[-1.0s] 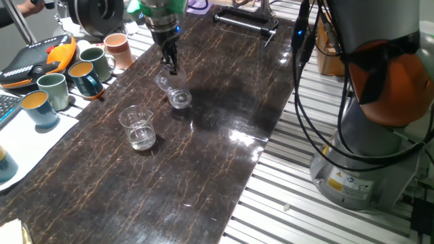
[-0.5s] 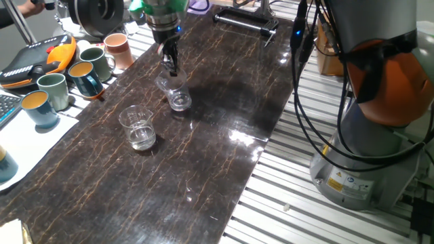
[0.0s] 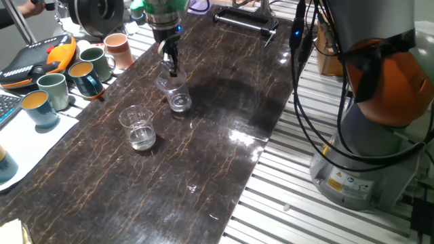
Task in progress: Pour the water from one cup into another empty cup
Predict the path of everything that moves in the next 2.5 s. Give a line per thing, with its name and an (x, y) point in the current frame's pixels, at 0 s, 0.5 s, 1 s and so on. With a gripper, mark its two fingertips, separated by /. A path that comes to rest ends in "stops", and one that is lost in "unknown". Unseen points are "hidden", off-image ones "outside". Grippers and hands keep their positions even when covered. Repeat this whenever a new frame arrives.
gripper: (174, 75)/(174, 74) (174, 75)/(175, 74) (174, 75)/(175, 72) (173, 68)/(174, 64) (162, 59)/(163, 56) (148, 56)/(148, 56)

